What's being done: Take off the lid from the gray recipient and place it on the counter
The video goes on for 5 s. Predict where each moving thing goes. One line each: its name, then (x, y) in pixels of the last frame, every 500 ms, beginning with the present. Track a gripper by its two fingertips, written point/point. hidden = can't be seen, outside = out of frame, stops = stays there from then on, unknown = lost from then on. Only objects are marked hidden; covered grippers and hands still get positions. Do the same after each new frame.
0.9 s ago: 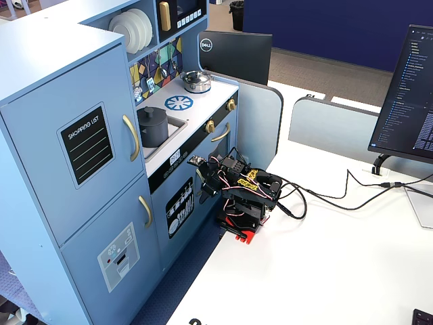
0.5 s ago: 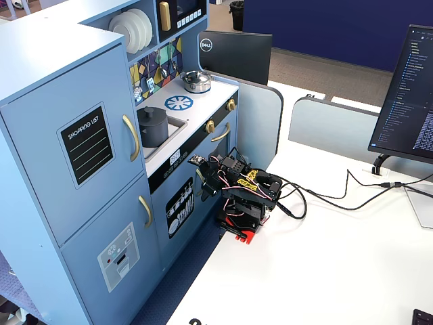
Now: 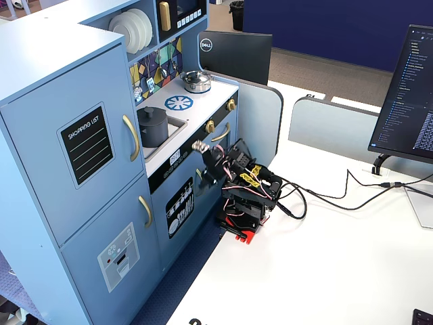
gray pot lid: (151, 115) (151, 115) (151, 115) (151, 115) (151, 115) (151, 115) (155, 112) (177, 97) (194, 93) (193, 103) (189, 111)
black robot gripper: (200, 191)/(196, 196) (179, 135)/(184, 131) (167, 118)/(174, 113) (152, 120)/(165, 111) (149, 118)/(159, 110) (146, 117)/(153, 110) (149, 112)/(153, 106) (171, 96)/(176, 92) (189, 90)/(196, 88) (189, 101)/(195, 99) (185, 108)/(191, 106)

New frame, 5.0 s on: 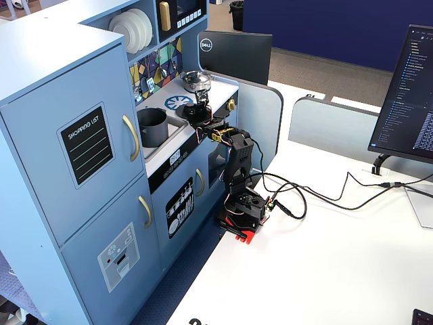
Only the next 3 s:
black robot gripper: (185, 108)/(191, 106) (179, 107)/(193, 104) (180, 103)/(194, 100) (180, 99)/(195, 95) (187, 137)/(195, 133) (196, 186)/(194, 182) (202, 200)/(196, 195)

